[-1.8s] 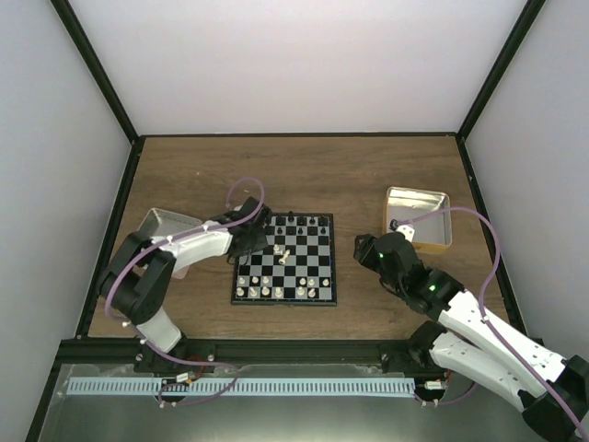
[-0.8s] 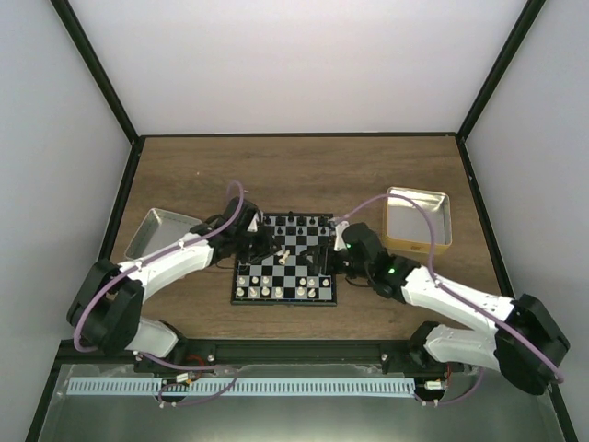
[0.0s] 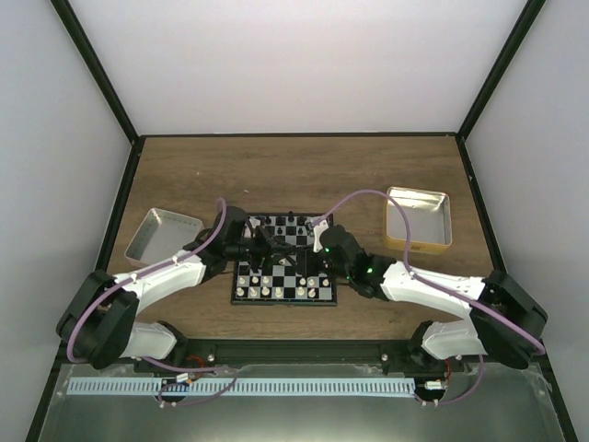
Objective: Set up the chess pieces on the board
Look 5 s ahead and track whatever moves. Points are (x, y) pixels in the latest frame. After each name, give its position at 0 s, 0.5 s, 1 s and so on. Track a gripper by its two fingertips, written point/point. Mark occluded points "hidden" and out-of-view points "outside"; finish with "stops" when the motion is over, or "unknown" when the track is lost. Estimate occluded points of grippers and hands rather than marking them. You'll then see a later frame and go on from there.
white chess rook: hidden hidden (292, 244) hidden hidden hidden hidden hidden (325, 293) stops
left gripper: (294, 247)/(294, 251) (291, 243)/(289, 252) (292, 239)/(286, 254) (279, 225)/(274, 237) (251, 214)/(250, 233) (241, 217)/(240, 241) (241, 217)/(239, 241) (241, 218)/(239, 242) (241, 220)/(239, 244) (229, 222)/(230, 246) (225, 220)/(227, 244)
right gripper: (288, 250)/(295, 266) (287, 247)/(291, 256) (291, 246)/(294, 252) (316, 267)/(318, 274) (328, 285)/(331, 291) (321, 290)/(328, 294) (319, 289)/(329, 294) (309, 275)/(319, 282) (295, 258)/(304, 268) (275, 254)/(285, 262) (276, 255)/(286, 262)

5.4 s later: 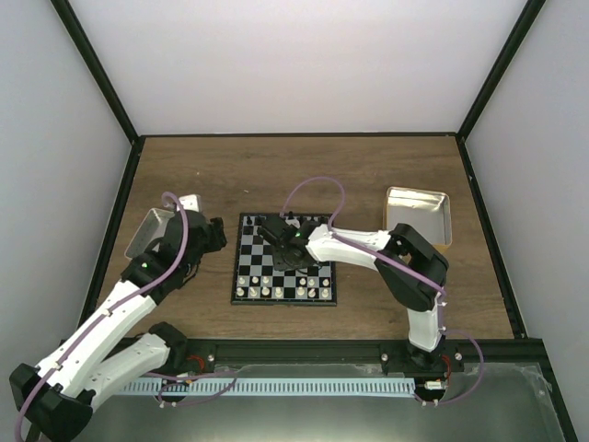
white chess king: hidden hidden hidden (309, 215) (302, 221) (293, 233) (286, 232) (272, 230) (287, 269) (290, 284) hidden
left gripper: (222, 218)/(225, 243) (226, 219)/(228, 243) (251, 213)/(249, 233) (274, 205)/(264, 224) (293, 211)/(289, 218) (297, 219)/(294, 226) (291, 223)/(287, 229) (275, 221)/(271, 230) (290, 262)/(285, 270) (294, 278)/(287, 284) (293, 287)/(286, 290)
right gripper: (278, 256)/(288, 262) (281, 256)/(287, 260) (297, 249)/(301, 255) (306, 220)/(309, 225) (300, 227)/(301, 231) (293, 236)/(291, 242) (296, 234)/(295, 244) (305, 229)/(311, 249) (325, 228)/(327, 248) (325, 232)/(327, 252) (325, 233)/(328, 253)

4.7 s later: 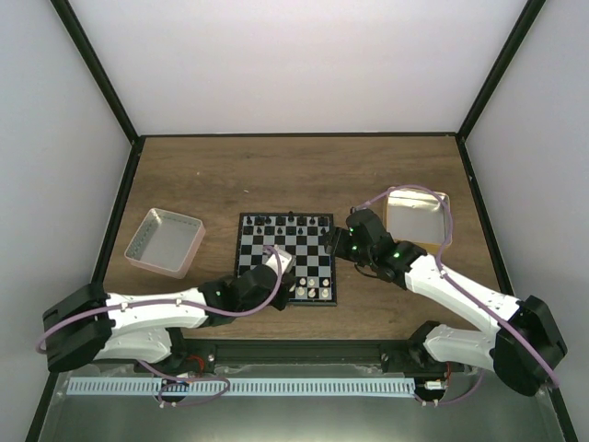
left gripper: (294, 284)/(287, 289) (293, 288)/(285, 290) (293, 289)/(285, 291) (294, 289)/(285, 291) (300, 271)/(288, 292) (284, 260)/(276, 273) (278, 249)/(273, 258) (279, 245)/(274, 251) (281, 254)/(275, 258) (284, 270)/(279, 273) (292, 279)/(285, 282)
right gripper: (325, 233)/(328, 253) (325, 233)/(328, 253) (325, 233)/(328, 253) (325, 234)/(328, 254) (325, 234)/(328, 254) (318, 240)/(319, 259) (314, 243)/(314, 262) (313, 243)/(314, 262) (316, 243)/(316, 262) (321, 243)/(321, 262) (329, 244)/(330, 264)

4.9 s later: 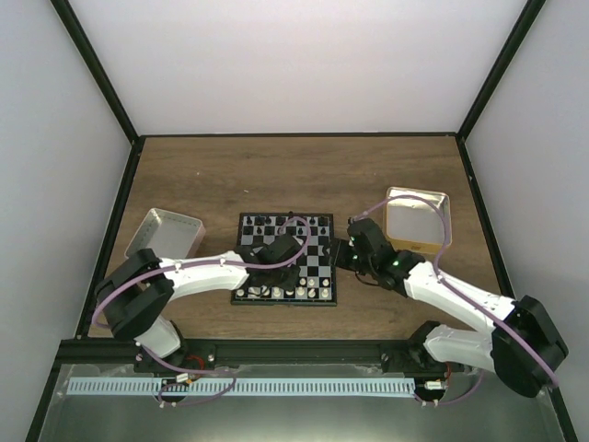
left gripper: (292, 279)/(285, 282) (292, 279)/(285, 282) (296, 278)/(285, 282) (287, 265)/(277, 271) (275, 247)/(267, 257) (256, 246)/(251, 258) (240, 246)/(237, 260) stops
right gripper: (329, 244)/(329, 263) (329, 246)/(330, 265) (329, 247)/(330, 266) (324, 245)/(325, 264) (318, 243)/(318, 262) (296, 248)/(299, 263) (274, 253)/(282, 265) (269, 255)/(280, 267) stops

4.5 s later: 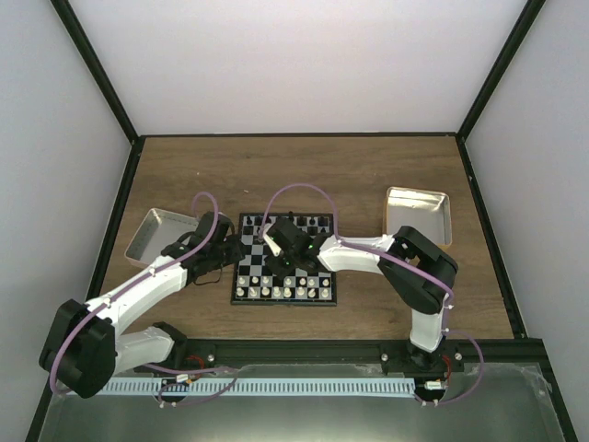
left gripper: (243, 246)/(239, 260) (243, 246)/(240, 260) (243, 247)/(240, 260) (250, 248)/(245, 261) (259, 250)/(252, 263) (263, 250)/(256, 263) (266, 249)/(258, 263) (269, 249)/(260, 263) (274, 250)/(264, 263) (277, 250)/(268, 262) (276, 251)/(271, 259)
right gripper: (269, 261)/(278, 272) (272, 258)/(279, 267) (275, 256)/(280, 263) (278, 254)/(282, 259) (279, 254)/(283, 259) (278, 256)/(282, 262) (278, 257)/(282, 263) (279, 258)/(282, 264) (278, 257)/(280, 262) stops

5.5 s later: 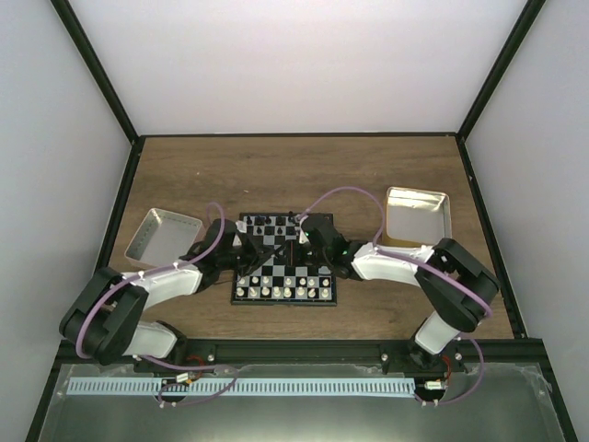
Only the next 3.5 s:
white chess pawn: hidden (272, 253) hidden hidden (278, 281) stops
left gripper: (276, 251)/(272, 257) (273, 249)/(271, 256) (279, 269)/(274, 273) (281, 278)/(275, 281) (282, 278)/(274, 280) (284, 271)/(273, 275) (269, 228)/(264, 253) (207, 214)/(207, 252)
right gripper: (280, 246)/(283, 262) (292, 243)/(296, 262) (324, 245)/(327, 265) (331, 246)/(333, 266) (331, 246)/(333, 266) (334, 246)/(336, 267) (350, 249)/(352, 271) (378, 223)/(381, 258)

